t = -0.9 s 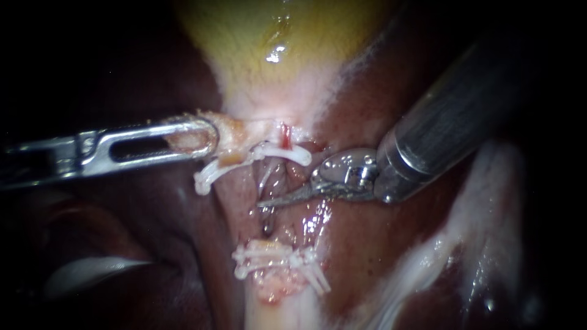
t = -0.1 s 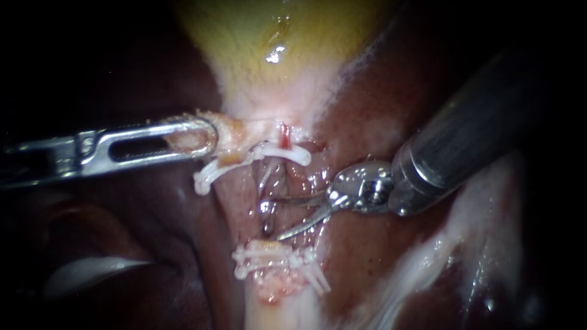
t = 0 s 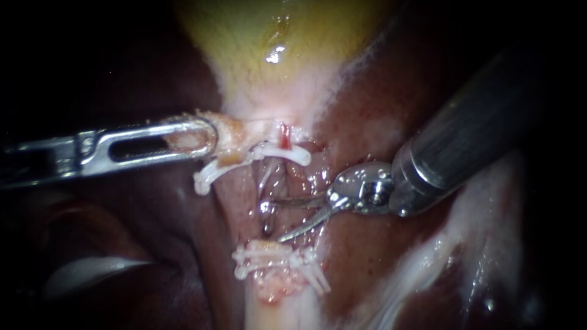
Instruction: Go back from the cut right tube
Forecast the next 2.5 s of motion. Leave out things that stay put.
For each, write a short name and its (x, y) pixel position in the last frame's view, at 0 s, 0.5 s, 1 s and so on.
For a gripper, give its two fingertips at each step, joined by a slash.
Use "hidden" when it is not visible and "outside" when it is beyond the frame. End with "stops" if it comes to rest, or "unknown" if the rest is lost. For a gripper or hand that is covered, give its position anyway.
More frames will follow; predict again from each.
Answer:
white surgical clip: (221, 170) (221, 170) (221, 170) (224, 170) (236, 172) (251, 177)
white surgical clip: (283, 153) (283, 153) (283, 153) (285, 152) (290, 152) (298, 151)
left gripper: (216, 136)/(214, 140) (216, 136)/(214, 140) (216, 136)/(214, 140) (219, 135)/(216, 140) (237, 135)/(234, 140) (263, 136)/(260, 142)
right gripper: (271, 201)/(275, 242) (279, 198)/(285, 243) (343, 179)/(349, 228) (374, 171)/(380, 222) (387, 166)/(393, 218) (389, 164)/(394, 216)

